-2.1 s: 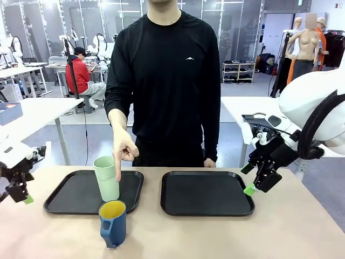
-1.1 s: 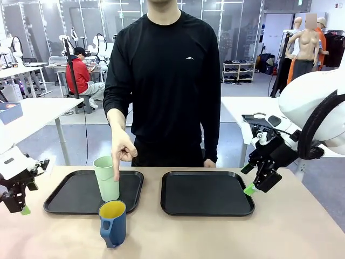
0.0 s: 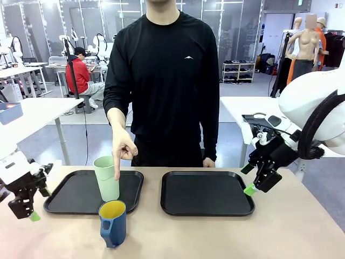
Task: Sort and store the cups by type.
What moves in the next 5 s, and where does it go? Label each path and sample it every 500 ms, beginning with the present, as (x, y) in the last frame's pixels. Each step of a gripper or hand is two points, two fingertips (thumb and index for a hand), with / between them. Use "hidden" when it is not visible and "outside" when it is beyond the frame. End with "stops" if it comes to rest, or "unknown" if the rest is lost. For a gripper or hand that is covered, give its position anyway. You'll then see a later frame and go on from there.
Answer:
hand on the left: (133, 155)/(117, 179) (133, 154)/(117, 178) (135, 154)/(120, 179) (135, 155)/(119, 179) (135, 155)/(119, 179) (135, 156)/(119, 180) (135, 157)/(120, 181) (137, 157)/(121, 181) (138, 157)/(122, 181) stops
robot's left gripper: (35, 217)/(46, 195) (55, 223)/(68, 199) (68, 222)/(83, 199) (67, 214)/(82, 193) (67, 207)/(80, 188) (68, 209)/(82, 190) (70, 213)/(84, 194) (81, 223)/(94, 204) (91, 224)/(104, 205) (99, 223)/(112, 203) (100, 223)/(113, 204)

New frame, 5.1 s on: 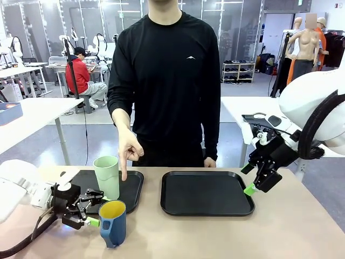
blue mug with yellow interior: (113, 223) (113, 223) (113, 223) (114, 223) (115, 223) (115, 223) (116, 224) (119, 224) (134, 219) (141, 217) (149, 215)
hand on the left: (139, 155)/(124, 180) (140, 155)/(125, 179) (139, 155)/(124, 180) (139, 156)/(124, 180) (139, 156)/(124, 181) (144, 149)/(137, 166) (132, 156)/(129, 160) (129, 165)/(127, 170) (128, 167)/(126, 172) stops
robot's left gripper: (100, 224)/(113, 204) (100, 226)/(114, 207) (104, 229)/(118, 210) (108, 231)/(122, 211) (110, 235)/(126, 215) (113, 234)/(128, 215) (120, 230)/(128, 220) (118, 234)/(131, 218) (137, 227)/(145, 212) (135, 231)/(144, 215) (140, 226)/(148, 211)

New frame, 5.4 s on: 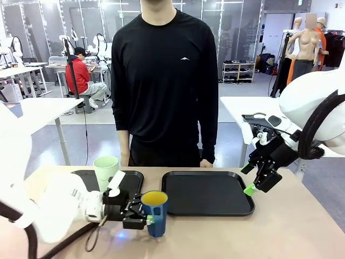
blue mug with yellow interior: (155, 213) (169, 202) (183, 191) (185, 185) (190, 177) (187, 172) (189, 176) (189, 181) stops
robot's left gripper: (159, 220)/(163, 205) (183, 191)/(181, 178) (194, 193)/(190, 179) (193, 188)/(188, 176) (200, 178)/(192, 168) (196, 173)/(188, 164) (197, 177)/(189, 168) (197, 182)/(189, 173) (197, 184)/(189, 174) (197, 187)/(187, 175) (192, 185)/(182, 174)

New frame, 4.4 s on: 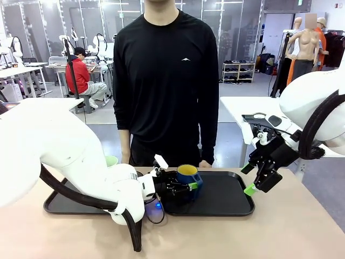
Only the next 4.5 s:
robot's left gripper: (197, 185)/(188, 174) (193, 186)/(183, 175) (191, 186)/(181, 175) (190, 189)/(179, 178) (185, 190)/(175, 179) (178, 195)/(168, 184) (171, 205)/(162, 191) (163, 221)/(154, 205) (156, 234)/(148, 215) (156, 233)/(148, 215)

